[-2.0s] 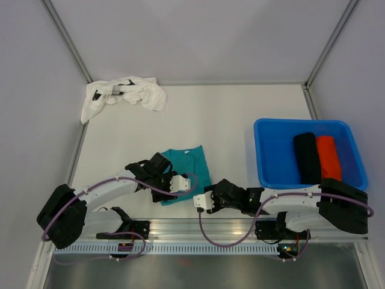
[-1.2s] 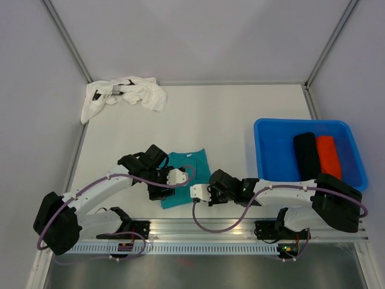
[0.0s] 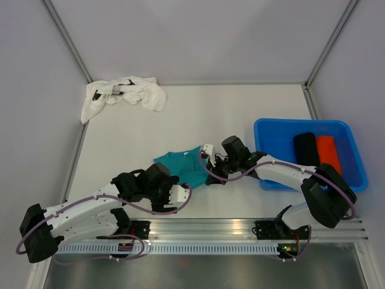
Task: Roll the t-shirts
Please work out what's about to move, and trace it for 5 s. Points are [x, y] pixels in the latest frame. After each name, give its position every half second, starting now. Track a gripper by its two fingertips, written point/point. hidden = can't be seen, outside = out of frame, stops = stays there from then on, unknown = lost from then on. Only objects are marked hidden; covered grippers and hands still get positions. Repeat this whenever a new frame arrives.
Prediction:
teal t-shirt: [182, 170] [182, 175] [183, 180] [181, 196] [179, 192] [177, 191] [178, 196] stops
robot's left gripper: [171, 190]/[169, 210] [170, 193]/[170, 196] [164, 194]/[164, 194] [158, 206]/[158, 206] [159, 201]/[159, 201] [158, 201]/[158, 201] [157, 202]/[157, 202] [157, 196]/[157, 197] [159, 191]/[159, 193] stops
robot's right gripper: [206, 182]/[206, 182] [206, 183]/[206, 183] [208, 193]/[208, 193] [206, 203]/[207, 199] [204, 201]/[207, 191] [198, 199]/[201, 189] [195, 204]/[195, 204] [201, 206]/[201, 206] [202, 206]/[202, 206] [202, 192]/[207, 189] [194, 196]/[194, 196]

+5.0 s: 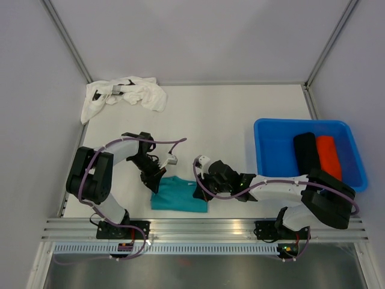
robot's left gripper: [157, 191]/[157, 192] [155, 174]/[157, 180] [159, 188]/[158, 208] [156, 192]/[154, 207] [157, 200]/[157, 200] [155, 203]/[155, 203] [155, 206]/[155, 206] [154, 207]/[154, 207] [154, 206]/[154, 206] [154, 204]/[154, 204] [153, 193]/[151, 200]
robot's right gripper: [193, 196]/[193, 196] [193, 192]/[193, 192] [193, 190]/[193, 190] [194, 188]/[194, 188] [194, 185]/[197, 183] [202, 200]/[203, 188] [206, 214]/[204, 197] [203, 208]/[202, 191] [201, 215]/[199, 198] [200, 201]/[200, 201] [199, 200]/[199, 200]

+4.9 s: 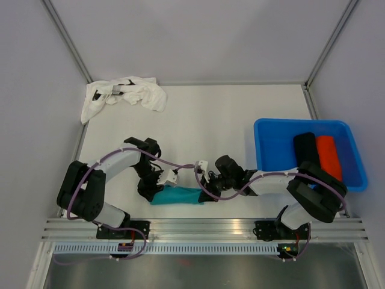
teal t-shirt: [177, 195] [175, 192] [175, 192] [174, 187] [174, 186] [173, 180] [174, 179] [175, 178] [176, 180] stops
robot's left gripper: [153, 195]/[151, 201] [153, 181]/[152, 190] [153, 186]/[154, 189] [145, 145]/[151, 165] [161, 121]/[174, 139] [174, 172]/[174, 192] [177, 176]/[173, 196] [176, 170]/[173, 189] [173, 179]/[171, 190] stops
robot's right gripper: [199, 200]/[199, 200] [197, 199]/[197, 199] [198, 201]/[198, 201] [195, 194]/[195, 194] [195, 196]/[195, 196] [193, 193]/[193, 193] [192, 190]/[192, 190] [194, 191]/[194, 191] [193, 185]/[202, 182] [208, 154]/[223, 146] [202, 169]/[211, 149]

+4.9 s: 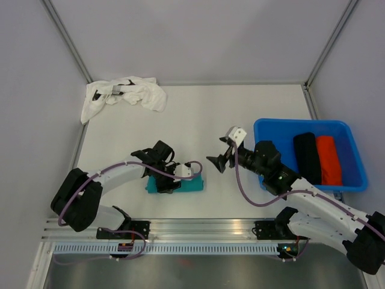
teal t-shirt: [175, 183] [175, 183] [175, 184] [176, 186] [182, 186] [185, 187] [187, 188] [187, 190] [188, 193] [193, 195] [204, 185]
robot's left gripper: [172, 182]/[172, 192] [173, 181]/[173, 192] [173, 183]/[173, 193] [173, 184]/[173, 195] [168, 177]/[168, 191] [168, 182]/[168, 186] [168, 185]/[168, 185] [168, 186]/[168, 186] [164, 183]/[166, 189] [155, 172]/[159, 183] [150, 166]/[156, 176]
robot's right gripper: [206, 157]/[218, 140] [198, 203]/[198, 182] [196, 197]/[196, 177] [196, 190]/[195, 183] [202, 191]/[203, 185] [207, 193]/[208, 186] [206, 197]/[209, 177] [190, 202]/[191, 182] [188, 201]/[188, 186] [192, 201]/[196, 191] [201, 188]/[206, 183]

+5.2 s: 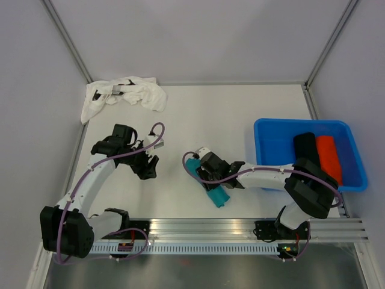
teal t-shirt: [208, 182] [217, 176] [218, 175] [213, 175] [206, 173] [204, 175] [209, 178] [219, 173] [248, 144] [263, 141] [270, 151]
robot's right gripper: [204, 185]/[209, 181] [214, 178]/[220, 175] [216, 176]/[222, 173] [207, 177]/[218, 172] [198, 174]/[212, 166] [195, 173]/[206, 167] [203, 175]/[209, 171] [216, 171]/[222, 168] [231, 139]/[238, 137] [293, 139]/[301, 139] [281, 153]/[288, 152]

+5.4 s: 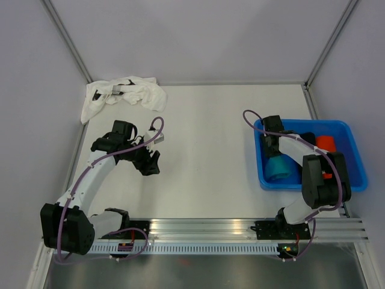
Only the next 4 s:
robot's right gripper: [269, 156]/[276, 154] [265, 155]/[276, 154] [265, 147]/[280, 145] [293, 140]/[294, 140] [282, 145]/[282, 145] [284, 144]/[286, 144] [289, 154]/[290, 154] [293, 153]/[295, 154] [331, 134]/[351, 146]

